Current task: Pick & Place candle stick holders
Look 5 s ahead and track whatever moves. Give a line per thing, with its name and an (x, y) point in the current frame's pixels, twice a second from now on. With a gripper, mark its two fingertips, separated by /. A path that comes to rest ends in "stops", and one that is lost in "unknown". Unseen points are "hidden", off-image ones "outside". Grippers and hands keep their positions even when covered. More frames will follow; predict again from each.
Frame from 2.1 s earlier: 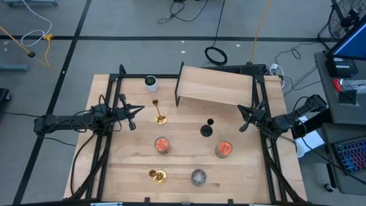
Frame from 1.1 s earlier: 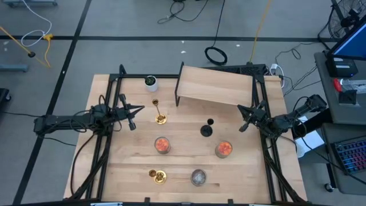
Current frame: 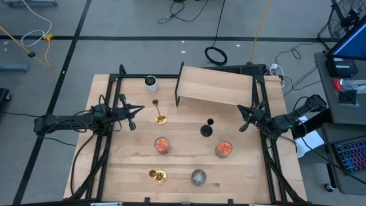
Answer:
gold candlestick holder: (160, 113) (160, 113) (160, 113) (160, 113) (160, 113) (160, 113) (161, 114) (165, 110) (175, 96) (185, 82) (186, 72)
robot's left gripper: (145, 107)/(145, 107) (143, 103)/(143, 104) (144, 105)/(144, 105) (145, 111)/(145, 112) (150, 104)/(151, 112) (158, 103)/(160, 111) (160, 106)/(161, 107) (167, 106)/(167, 107) (171, 86)/(172, 86) (192, 68)/(192, 69) (190, 59)/(191, 59)
robot's right gripper: (238, 106)/(238, 106) (238, 106)/(238, 106) (239, 105)/(239, 105) (236, 113)/(236, 113) (233, 113)/(236, 106) stops

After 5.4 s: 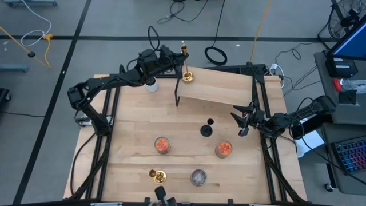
robot's left gripper: (187, 53)/(187, 54) (184, 49)/(184, 49) (186, 52)/(187, 53) (188, 53)/(189, 54) (189, 54)/(190, 56) (186, 55)/(190, 63) (177, 56)/(182, 65) (166, 69)/(168, 80) (151, 96)/(150, 106) (156, 114)/(154, 124) (157, 116)/(155, 126)
robot's right gripper: (231, 113)/(233, 107) (231, 113)/(233, 107) (231, 113)/(233, 107) (231, 113)/(233, 107) (230, 114)/(232, 108) (230, 119)/(231, 112) (228, 120)/(229, 114) (221, 126)/(222, 119) (210, 130)/(211, 123) (209, 125)/(212, 118) (207, 122)/(209, 115)

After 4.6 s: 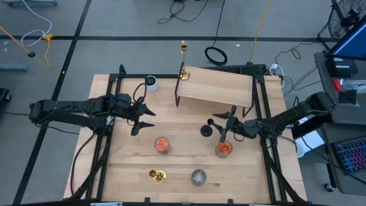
black candlestick holder: (207, 128) (207, 129) (207, 129) (207, 128) (207, 128) (202, 120) (197, 112) (207, 78) (214, 75) (216, 73) (216, 73)
robot's right gripper: (209, 121)/(212, 114) (207, 122)/(209, 115) (207, 123)/(209, 112) (206, 127)/(208, 117) (207, 124)/(208, 118) (208, 122)/(208, 117) (200, 107)/(201, 102) (209, 69)/(211, 65) (214, 64)/(217, 61) (218, 63)/(221, 60) (217, 65)/(220, 61)

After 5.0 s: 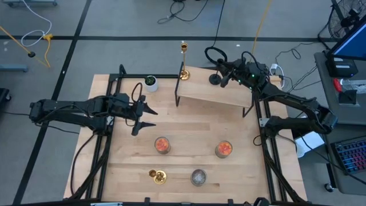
gold candlestick holder: (158, 176) (158, 176) (158, 176) (158, 176) (158, 176) (158, 176) (158, 176) (158, 176) (158, 176) (162, 173) (166, 169)
robot's left gripper: (158, 114)/(156, 125) (158, 115)/(156, 125) (158, 117)/(155, 127) (158, 118)/(155, 127) (154, 132)/(149, 141) (153, 151)/(147, 160) (160, 167)/(152, 176) (161, 170)/(154, 180) (164, 168)/(156, 178) (159, 176)/(157, 177) (164, 170)/(164, 171)
robot's right gripper: (217, 65)/(220, 61) (217, 67)/(222, 61) (225, 69)/(233, 63) (218, 78)/(224, 71) (210, 96)/(213, 88) (207, 112)/(207, 103) (207, 112)/(207, 103) (207, 112)/(207, 103) (207, 112)/(207, 103) (207, 112)/(207, 103) (202, 123)/(202, 114)

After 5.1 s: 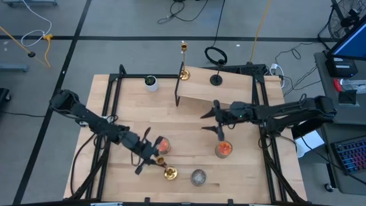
gold candlestick holder: (167, 168) (178, 148) (188, 132) (190, 130) (190, 130) (191, 128) (200, 117) (218, 100) (233, 82) (241, 74) (243, 73)
robot's left gripper: (166, 166)/(166, 167) (177, 145)/(177, 146) (187, 129)/(187, 130) (191, 126)/(191, 127) (191, 126)/(191, 128) (191, 125)/(191, 129) (189, 115)/(189, 124) stops
robot's right gripper: (201, 127)/(200, 118) (194, 140)/(192, 130) (187, 136)/(186, 127) (187, 130)/(186, 125) (187, 128)/(186, 127) (187, 126)/(187, 125) (197, 116)/(197, 115) (218, 100)/(218, 99) (235, 78)/(235, 77) (241, 71)/(242, 71) (244, 69)/(245, 69)

